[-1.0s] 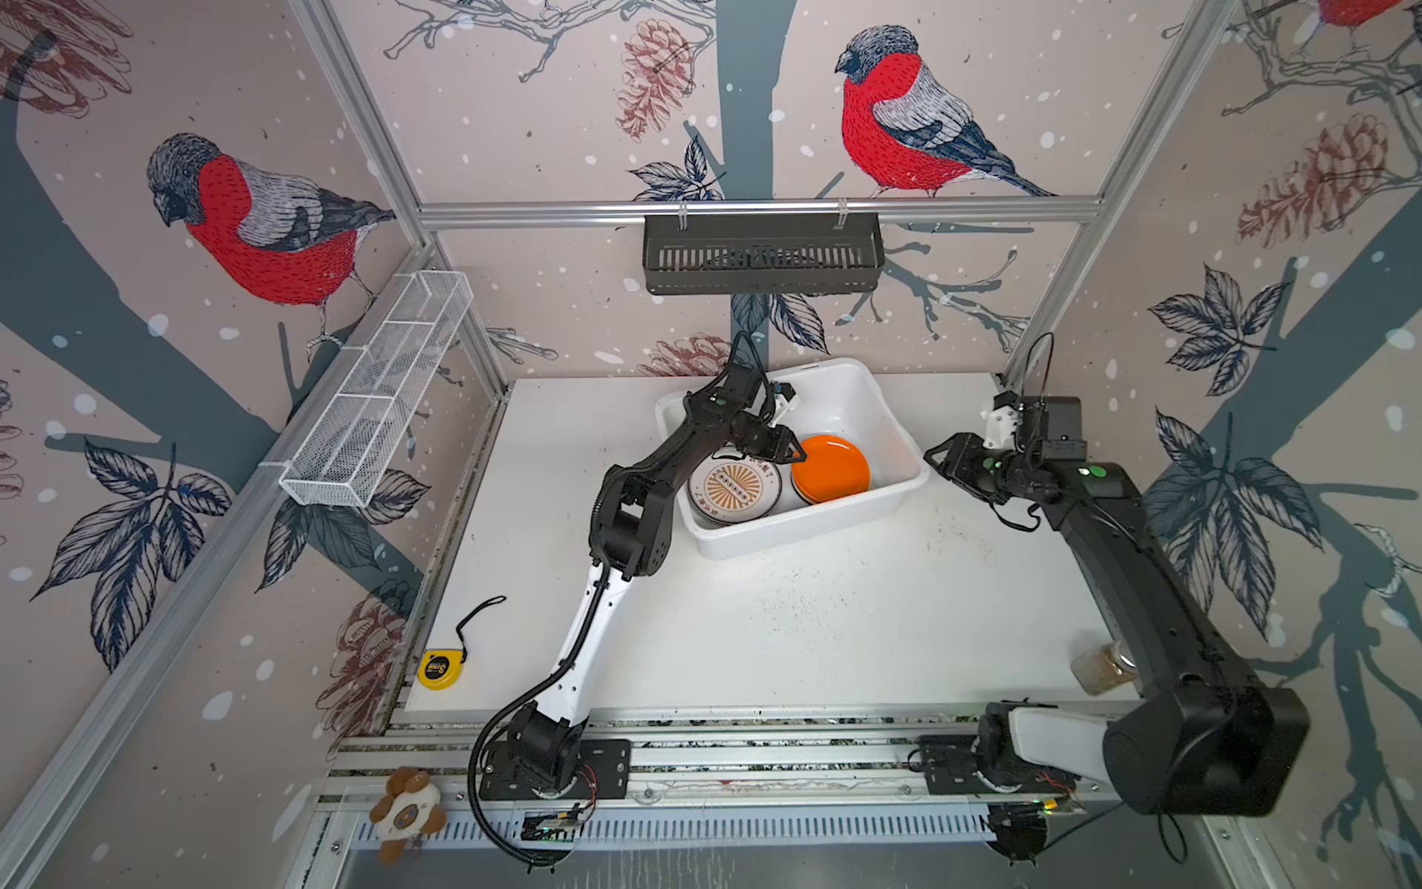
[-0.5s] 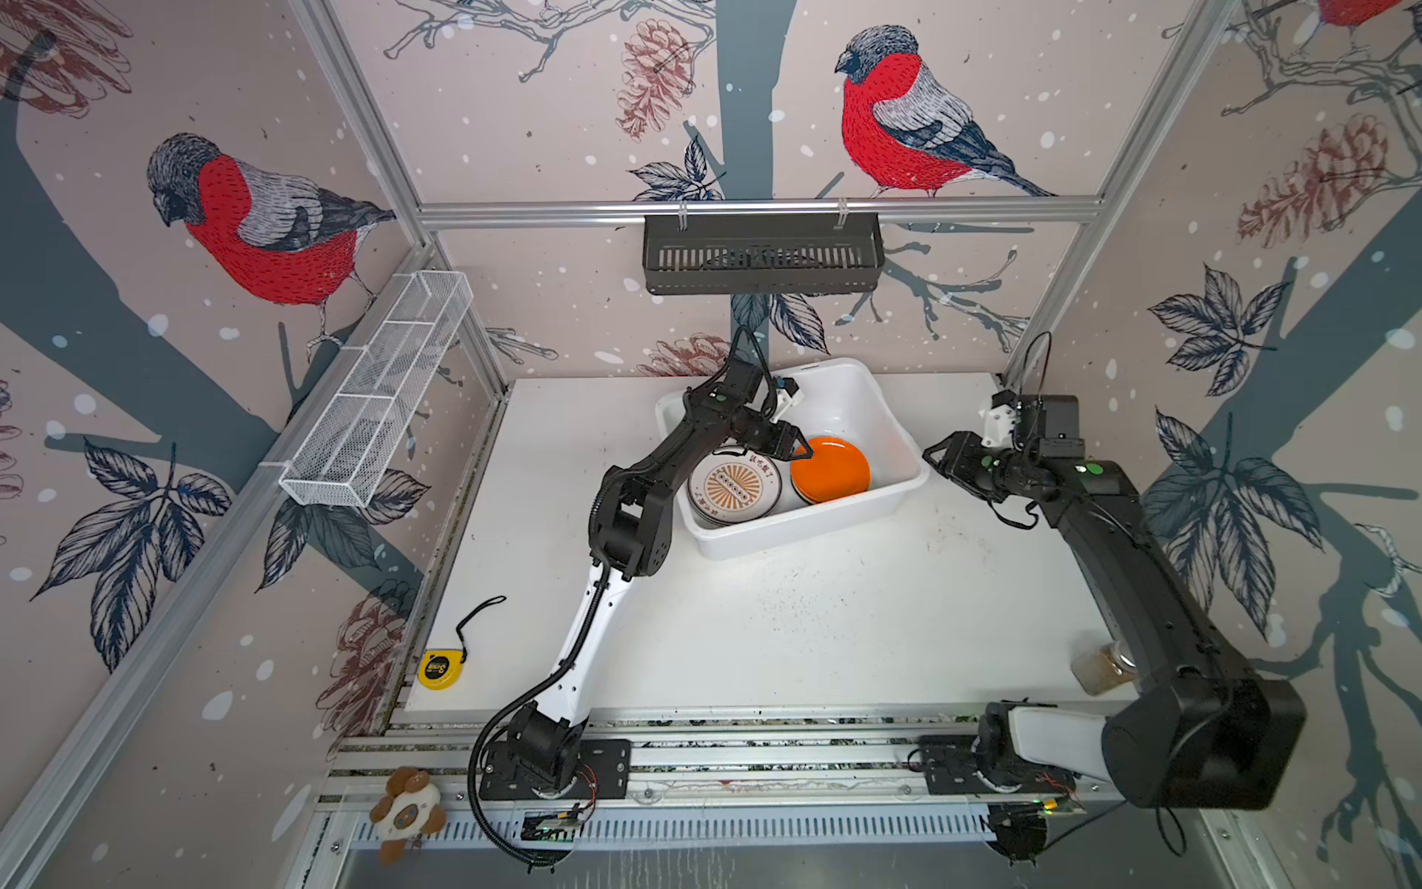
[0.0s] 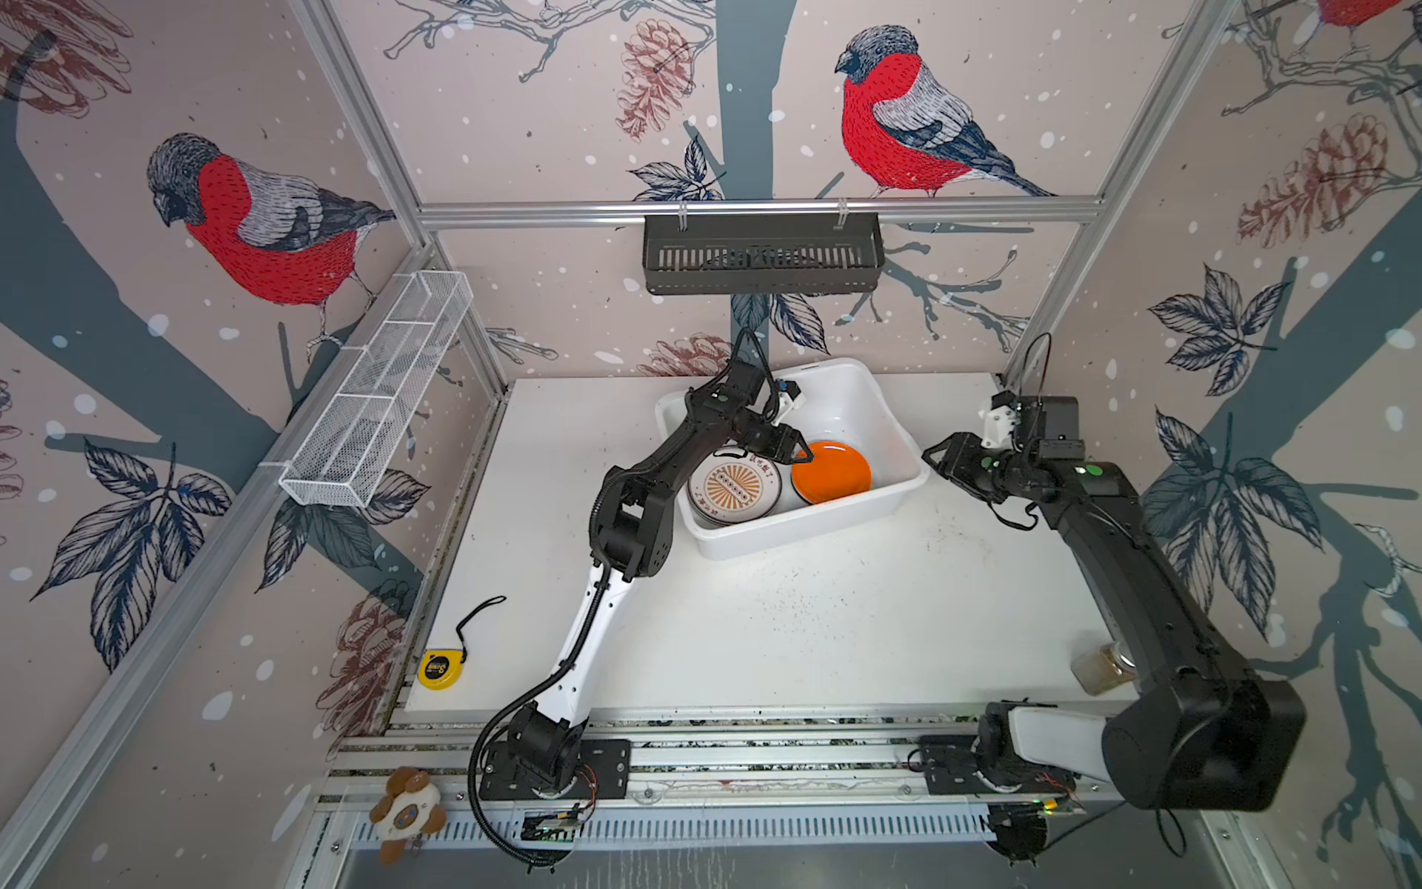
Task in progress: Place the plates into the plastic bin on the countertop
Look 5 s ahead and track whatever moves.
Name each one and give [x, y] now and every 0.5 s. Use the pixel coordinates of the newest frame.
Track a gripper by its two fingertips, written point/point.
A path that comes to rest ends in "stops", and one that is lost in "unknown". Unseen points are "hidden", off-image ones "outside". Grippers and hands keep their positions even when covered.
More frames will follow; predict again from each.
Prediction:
robot's left gripper: [794, 453]/[812, 458] [797, 459]/[815, 464] [793, 415]/[814, 426] [726, 352]/[764, 378] [602, 381]/[653, 397] [544, 450]/[597, 442] [531, 460]/[586, 450] [538, 490]/[593, 481] [549, 520]/[605, 520] [549, 509]/[604, 508] [551, 498]/[606, 497]
robot's right gripper: [925, 453]/[943, 465] [925, 452]/[944, 465] [927, 443]/[946, 456] [945, 404]/[983, 432] [971, 406]/[1016, 432] [985, 428]/[1036, 450] [1005, 468]/[1057, 494] [1009, 473]/[1062, 497] [995, 474]/[1049, 492] [971, 494]/[1025, 506] [941, 483]/[994, 490]

